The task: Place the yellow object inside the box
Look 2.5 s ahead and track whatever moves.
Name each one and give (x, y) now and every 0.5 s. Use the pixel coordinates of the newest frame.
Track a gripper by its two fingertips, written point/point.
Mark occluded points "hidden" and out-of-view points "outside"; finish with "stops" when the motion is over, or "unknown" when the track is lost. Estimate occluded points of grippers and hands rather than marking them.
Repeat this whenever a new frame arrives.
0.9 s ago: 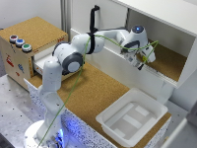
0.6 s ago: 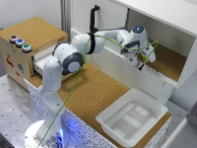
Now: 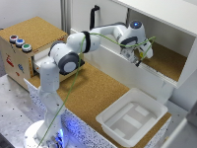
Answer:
small yellow object: (142, 55) (137, 59) (136, 72) (134, 86) (135, 98) (135, 105)
gripper: (144, 53)/(142, 51) (139, 59)/(137, 56) (139, 71)/(136, 68) (137, 85)/(135, 82) (137, 98)/(135, 94) (138, 105)/(135, 102)

